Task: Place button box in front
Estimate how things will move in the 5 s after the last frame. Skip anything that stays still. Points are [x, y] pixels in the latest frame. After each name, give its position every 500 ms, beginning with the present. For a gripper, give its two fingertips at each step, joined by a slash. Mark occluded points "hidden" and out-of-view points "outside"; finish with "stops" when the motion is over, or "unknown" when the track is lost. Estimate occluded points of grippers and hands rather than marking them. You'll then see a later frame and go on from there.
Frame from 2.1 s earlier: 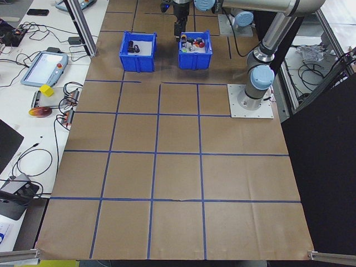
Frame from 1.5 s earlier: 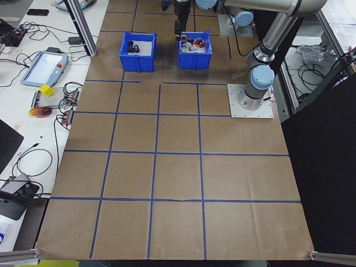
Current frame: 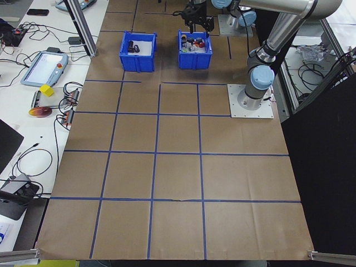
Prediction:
blue bin of colorful buttons: [195, 51] [195, 51] [195, 51] [195, 51] [195, 51] [195, 51] [191, 50] [186, 51] [180, 52] [169, 52] [153, 50]
blue bin with black parts: [138, 52] [138, 52] [138, 52] [138, 52] [138, 52] [138, 52] [135, 46] [134, 32] [133, 13] [133, 1] hidden
left gripper: [145, 0]/[160, 3] [146, 12]/[161, 14] [147, 24]/[162, 26] [147, 36]/[162, 37] [147, 42]/[159, 42] [148, 48]/[157, 47] [148, 41]/[153, 40] outside outside outside outside
right gripper: [191, 33]/[207, 37] [197, 38]/[213, 40] [200, 42]/[217, 43] [198, 44]/[214, 45] [199, 46]/[211, 47] [201, 47]/[209, 48] [200, 46]/[205, 47] [197, 46]/[201, 47] [193, 47]/[197, 47] [183, 47]/[188, 47] [166, 44]/[171, 45]

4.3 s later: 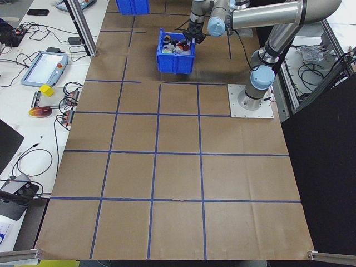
blue bin of colorful buttons: [176, 52] [159, 51] [143, 49] [135, 49] [136, 51] [137, 52] stops
blue bin with black parts: [133, 1] hidden hidden hidden hidden hidden [178, 10] [184, 18] [187, 28] [190, 37] [191, 40]
left gripper: outside outside outside outside outside outside outside [195, 12]/[199, 12] [198, 22]/[203, 22] [201, 32]/[206, 32] [199, 32]/[207, 33]
right gripper: [190, 47]/[195, 48] [173, 45]/[177, 46] [156, 43]/[160, 44] [148, 40]/[153, 42] [150, 37]/[158, 41] [151, 33]/[162, 39] [157, 29]/[164, 36] [164, 28]/[164, 33] [162, 30]/[162, 35] stops

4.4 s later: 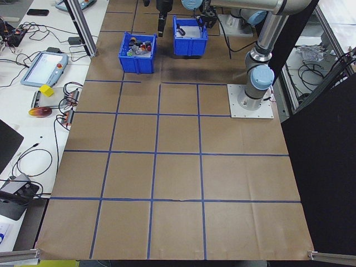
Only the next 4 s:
blue bin with black parts: [190, 37] [191, 40] [191, 43] stops

